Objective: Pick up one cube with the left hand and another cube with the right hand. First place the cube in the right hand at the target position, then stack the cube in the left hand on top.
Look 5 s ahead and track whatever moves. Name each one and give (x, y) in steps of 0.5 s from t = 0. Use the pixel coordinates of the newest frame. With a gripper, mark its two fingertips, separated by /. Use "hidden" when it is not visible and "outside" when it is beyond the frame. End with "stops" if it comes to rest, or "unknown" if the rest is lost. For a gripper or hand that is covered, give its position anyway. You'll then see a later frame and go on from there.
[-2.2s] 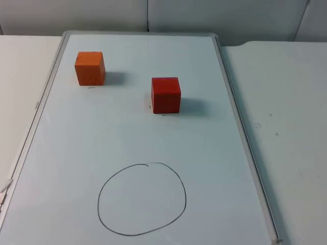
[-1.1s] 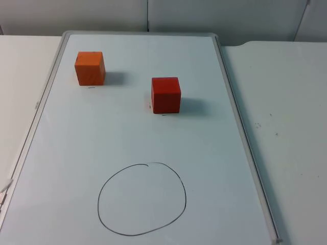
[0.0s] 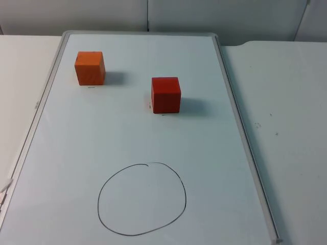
robot's left gripper: outside outside (61, 19)/(102, 19) (78, 52)/(116, 52) (77, 61)/(114, 63) (77, 64)/(114, 65) (86, 64)/(106, 65) (84, 33)/(106, 33) outside outside outside

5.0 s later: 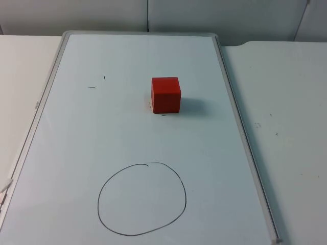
red cube: (166, 95) (166, 95) (166, 95) (166, 95) (166, 95) (167, 95) (171, 58) (174, 1) hidden hidden (293, 158)
robot's right gripper: outside outside outside (181, 24)/(229, 23) (148, 85)/(191, 84) (145, 102)/(180, 100) (162, 90)/(185, 87) outside outside (321, 101)/outside (306, 185)/(324, 153)

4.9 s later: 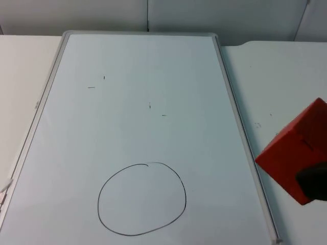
red cube: (308, 151) (233, 183) (168, 186) (149, 196) (146, 198) (146, 197) (147, 191) (149, 186) (149, 187) (154, 187) (154, 187)
robot's right gripper: (314, 180)/outside (227, 206)/(253, 183) (156, 206)/(181, 185) (140, 214)/(164, 194) (134, 214)/(158, 194) (135, 214)/(159, 195) (143, 203)/(167, 186) (138, 202)/(162, 185) (139, 203)/(163, 187) (131, 191)/(169, 167) outside

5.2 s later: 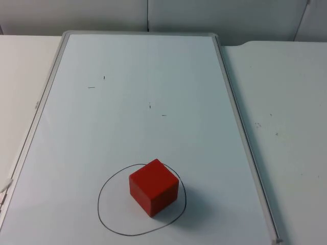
orange cube: hidden hidden hidden (69, 72) (112, 108) (143, 138) (149, 147) (150, 154) (149, 158) (147, 162) (147, 163)
robot's left gripper: outside outside outside outside/(24, 28) (129, 105)/(154, 122) (139, 118)/(163, 136) (129, 138)/(153, 157) (144, 146)/(168, 166) (144, 144)/(168, 163) (143, 151)/(167, 169) (142, 151)/(167, 169)

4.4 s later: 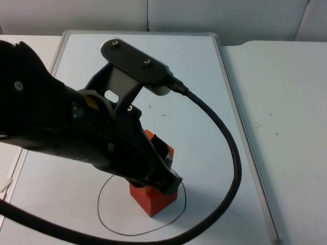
orange cube: (147, 162) (147, 163) (147, 164) (147, 164) (148, 165) (154, 166) stops
robot's left gripper: (143, 151)/(167, 169) (142, 151)/(167, 169) (141, 153)/(166, 170) (141, 153)/(166, 170) (141, 158)/(177, 183) (181, 43)/(228, 72) outside outside stops

